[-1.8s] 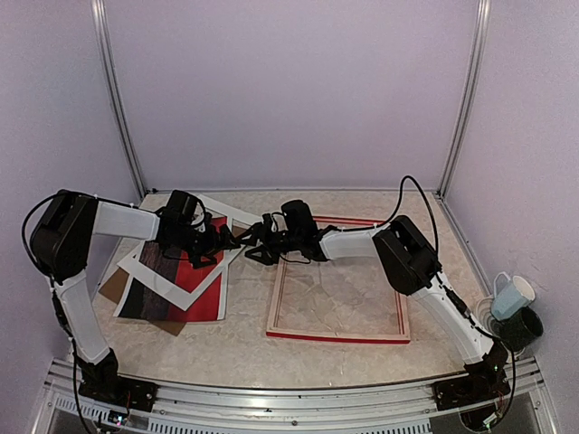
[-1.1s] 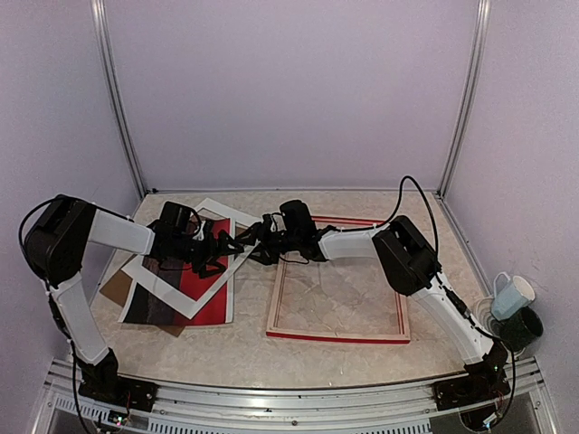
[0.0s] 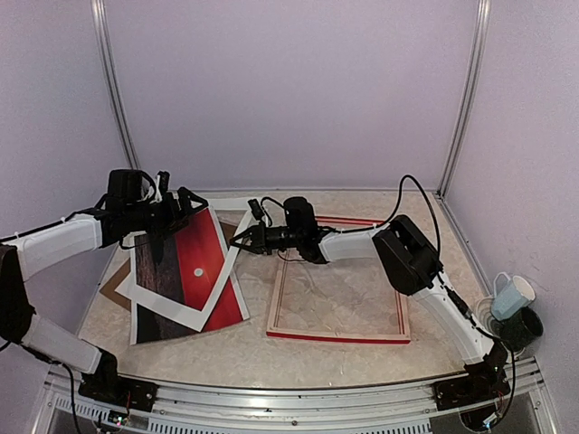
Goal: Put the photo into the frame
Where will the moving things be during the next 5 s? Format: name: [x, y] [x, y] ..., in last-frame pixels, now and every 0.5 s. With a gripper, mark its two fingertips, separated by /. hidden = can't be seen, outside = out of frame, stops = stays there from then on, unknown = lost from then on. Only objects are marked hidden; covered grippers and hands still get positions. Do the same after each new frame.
white mat board: [186, 252] [190, 237] [193, 222] [197, 213] [200, 207] [218, 226] [239, 247] [249, 257] [248, 257] stops
red sunset photo: [180, 270] [186, 271] [192, 272] [195, 272] [199, 272] [203, 281] stops
robot's left gripper: [187, 221]/[206, 203] [171, 217]/[190, 199] [159, 209]/[177, 190] [150, 202]/[168, 183] [150, 204]/[168, 185] [151, 205]/[168, 186] [154, 211]/[170, 192] [161, 232]/[180, 212] [173, 255]/[195, 236] stops
robot's right gripper: [232, 243]/[232, 243] [226, 221]/[226, 221] [228, 218]/[228, 218] [231, 192]/[231, 192] [237, 197]/[237, 196] [272, 214]/[272, 213] [313, 197]/[313, 198] [315, 231]/[320, 237] [297, 268]/[307, 277] [285, 266]/[294, 277] [281, 266]/[288, 275]

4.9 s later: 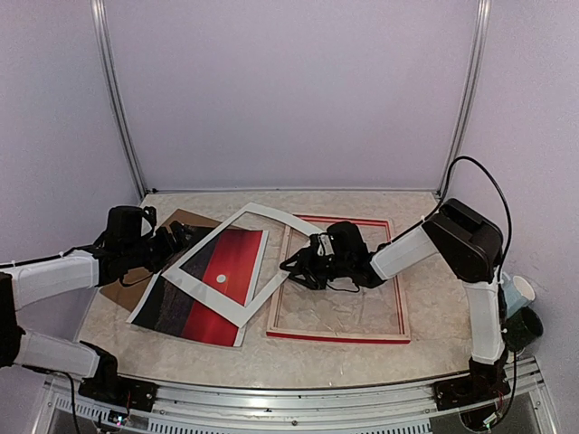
white mat board: [245, 256] [242, 254] [240, 254] [241, 252] [248, 248] [263, 249] [293, 258] [306, 271] [318, 273] [334, 270] [338, 270]
robot's right gripper: [281, 267]/[289, 276] [280, 270]/[288, 280] [278, 264]/[284, 272] [284, 265]/[285, 266] [290, 258]/[290, 258] [307, 240]/[307, 240] [344, 249]/[344, 249] [362, 263]/[362, 263] [375, 267]/[375, 267] [388, 263]/[388, 263] [394, 264]/[394, 264]

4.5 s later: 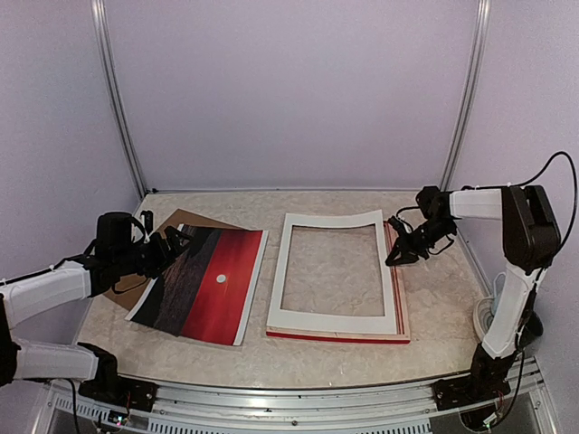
robot's left gripper: [174, 258]/[193, 239] [175, 258]/[193, 239] [176, 258]/[195, 240] [178, 259]/[197, 241] [179, 259]/[197, 241] [179, 259]/[197, 240] [183, 261]/[202, 243] [187, 264]/[208, 246] stops
robot's right gripper: [388, 263]/[388, 263] [394, 264]/[394, 264] [394, 258]/[394, 258] [391, 259]/[391, 259] [387, 262]/[387, 262] [390, 256]/[401, 255] [389, 226]/[405, 223] [350, 207]/[377, 198] [341, 210]/[368, 200] [341, 219]/[367, 208] [337, 224]/[362, 212]

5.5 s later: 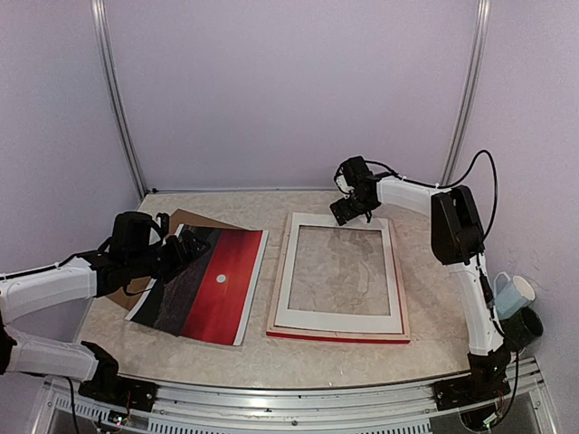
robot's left gripper: [188, 263]/[210, 245] [188, 264]/[210, 246] [187, 268]/[210, 250] [189, 269]/[211, 251] [189, 269]/[212, 251] [174, 261]/[197, 242] [194, 268]/[219, 263] [218, 318]/[253, 339] [223, 336]/[247, 359] [220, 335]/[237, 351] [228, 341]/[230, 342]
robot's right gripper: [339, 217]/[364, 204] [336, 212]/[362, 201] [334, 215]/[359, 205] [336, 222]/[360, 211] [329, 201]/[355, 193] [291, 223]/[318, 221] [275, 249]/[301, 245] [309, 249]/[334, 245] [319, 248]/[343, 244] [321, 244]/[344, 241] [325, 240]/[347, 238]

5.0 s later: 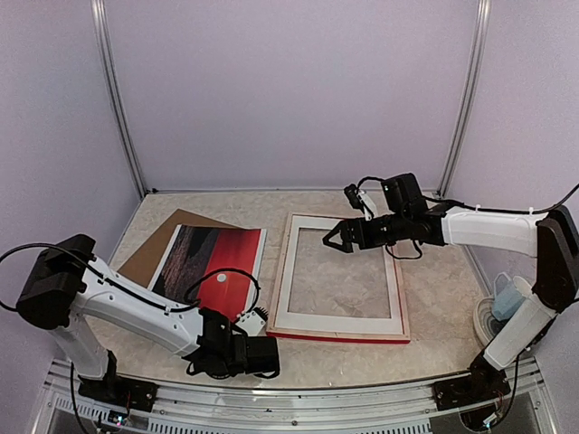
red sunset photo: [203, 280] [224, 272] [265, 254] [299, 239] [292, 249] [278, 261] [271, 271] [269, 275] stops
robot's left gripper: [229, 341]/[230, 341] [246, 317]/[247, 317] [265, 273]/[265, 273] [305, 242]/[305, 242] [275, 249]/[275, 249] [234, 284]/[242, 284] [201, 308]/[231, 303] [185, 295]/[224, 287] [182, 274]/[218, 266] [189, 280]/[224, 273] [189, 281]/[223, 274]
robot's right gripper: [325, 240]/[348, 238] [326, 239]/[348, 237] [334, 231]/[357, 231] [358, 219]/[381, 224] [358, 219]/[380, 225] [341, 235]/[359, 244] [324, 249]/[341, 261] [316, 247]/[332, 259] [308, 241]/[323, 254] [305, 243]/[321, 256] [305, 244]/[319, 256]

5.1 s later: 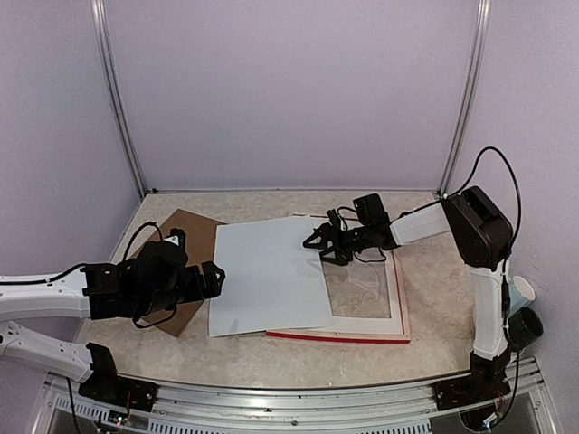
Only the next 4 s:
red sunset photo: [269, 275] [268, 275] [264, 276] [268, 273] [281, 275] [302, 272] [316, 271] [325, 272] [331, 272]
robot's right gripper: [304, 245]/[318, 257] [305, 251]/[314, 261] [308, 260]/[308, 261] [312, 260]/[312, 260] [327, 261]/[327, 261] [351, 263]/[351, 263] [365, 264]/[365, 264] [373, 267]/[373, 267] [379, 268]/[379, 268]

